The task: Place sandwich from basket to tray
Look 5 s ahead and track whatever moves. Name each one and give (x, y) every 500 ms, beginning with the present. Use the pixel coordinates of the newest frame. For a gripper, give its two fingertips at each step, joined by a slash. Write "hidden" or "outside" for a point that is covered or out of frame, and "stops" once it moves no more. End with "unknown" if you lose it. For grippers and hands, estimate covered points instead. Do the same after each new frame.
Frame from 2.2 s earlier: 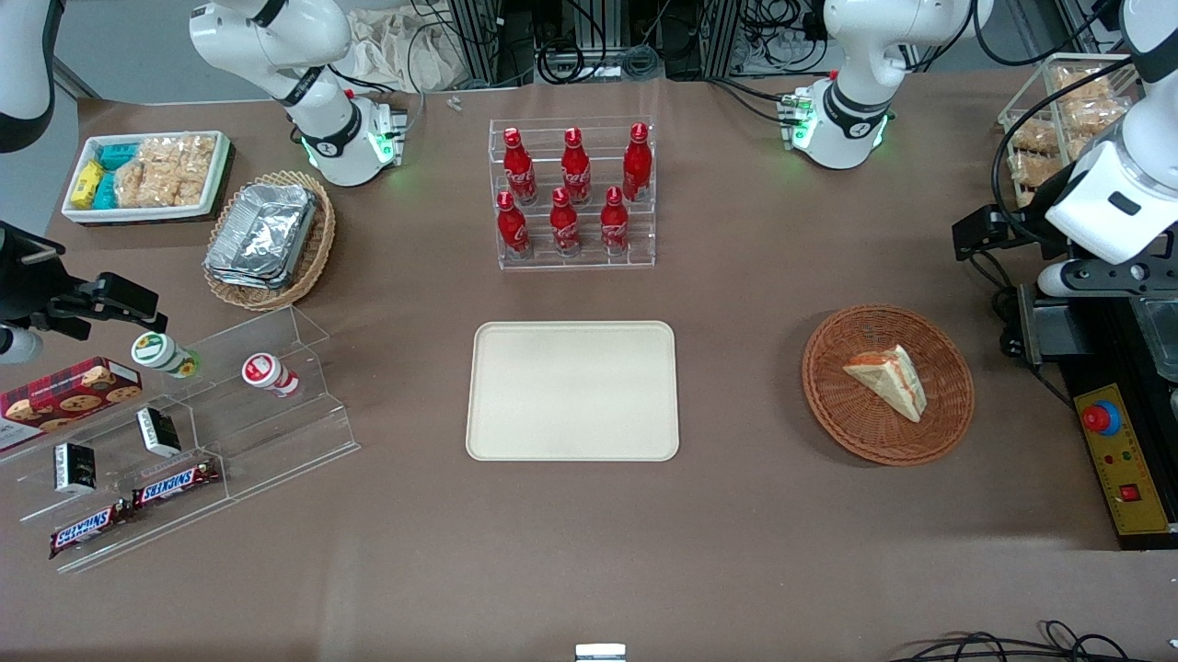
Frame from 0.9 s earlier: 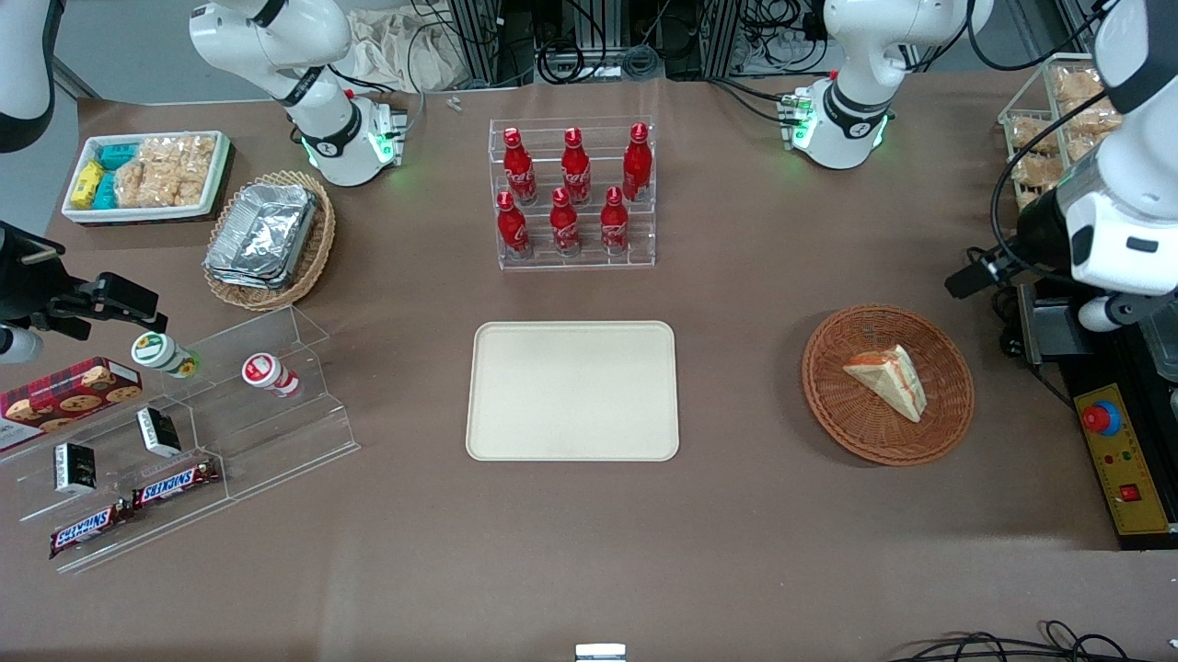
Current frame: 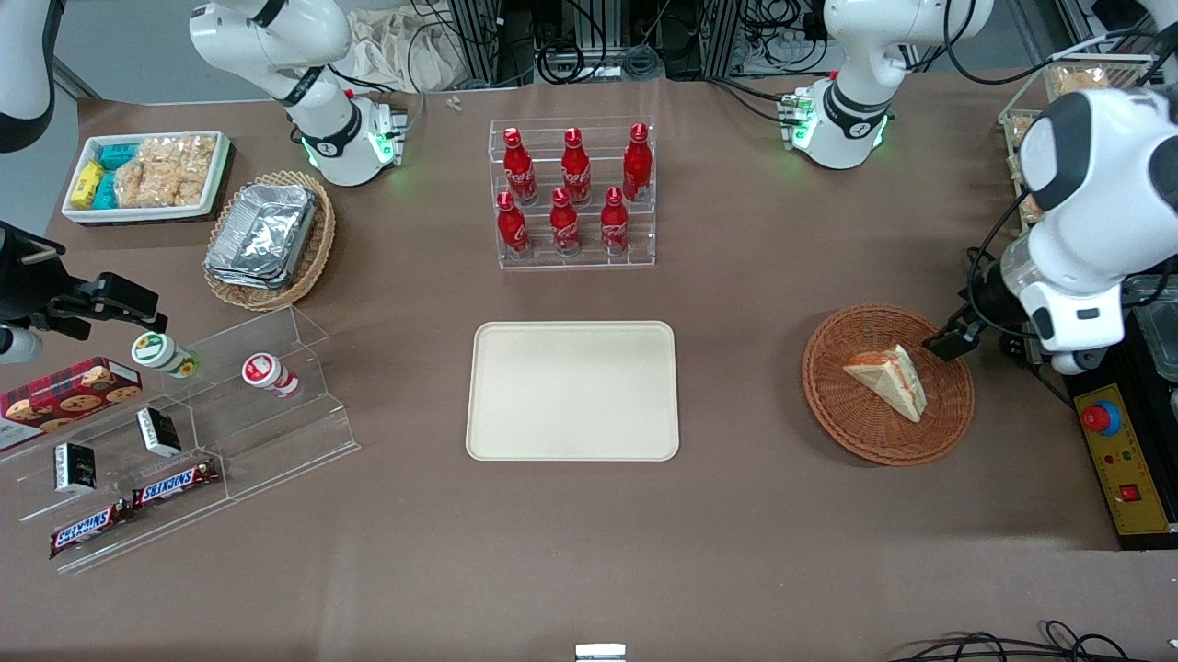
wrapped triangular sandwich: (889, 381) (889, 381) (889, 381) (889, 381) (889, 381) (889, 381) (893, 381) (909, 375) (934, 343) (907, 327) (830, 326)
gripper: (939, 355)/(969, 308) (921, 376)/(947, 331) (908, 394)/(933, 350) (893, 390)/(916, 349) (883, 394)/(905, 354) (881, 392)/(902, 355) (885, 383)/(893, 369) (902, 377)/(907, 368) (941, 331)/(950, 323) (893, 315)/(905, 310) (813, 304)/(826, 303)

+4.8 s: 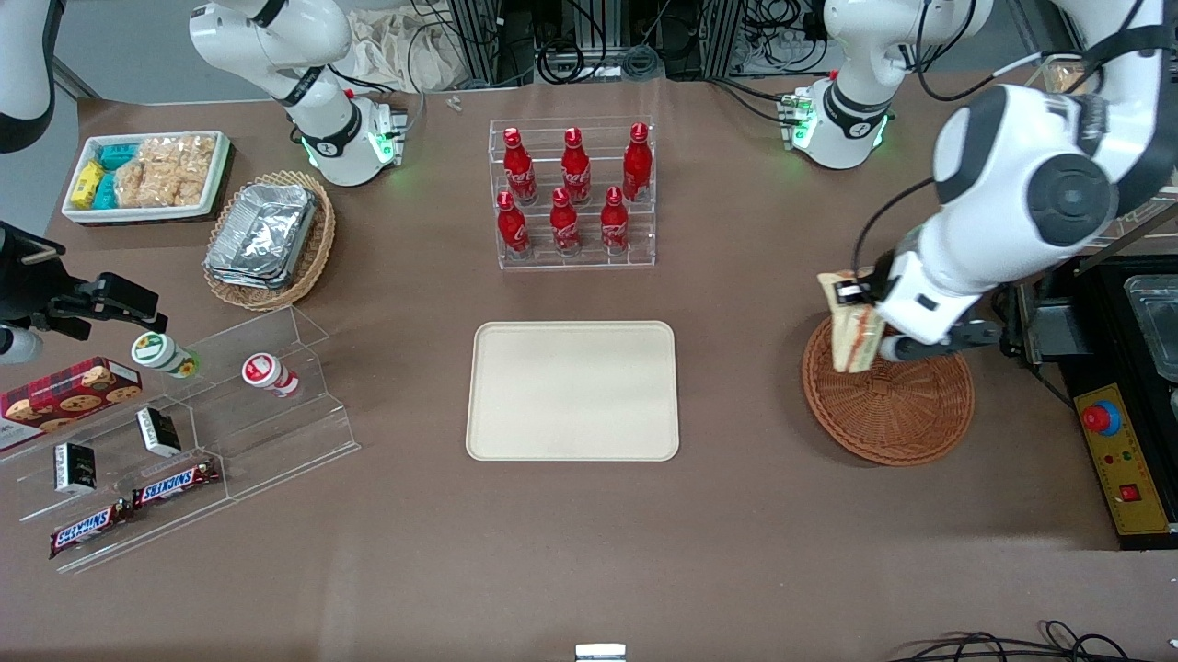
wrapped triangular sandwich: (852, 320) (788, 337) (724, 355) (683, 368) (656, 378) stops
gripper: (844, 306)/(856, 304) (772, 314)/(784, 313) (717, 328)/(729, 327) (672, 341)/(684, 339) (652, 363)/(663, 362) (643, 371)/(652, 370) (631, 374)/(666, 370) (638, 385)/(689, 373) (679, 368)/(739, 357) (784, 340)/(852, 332) (879, 312)/(951, 305)

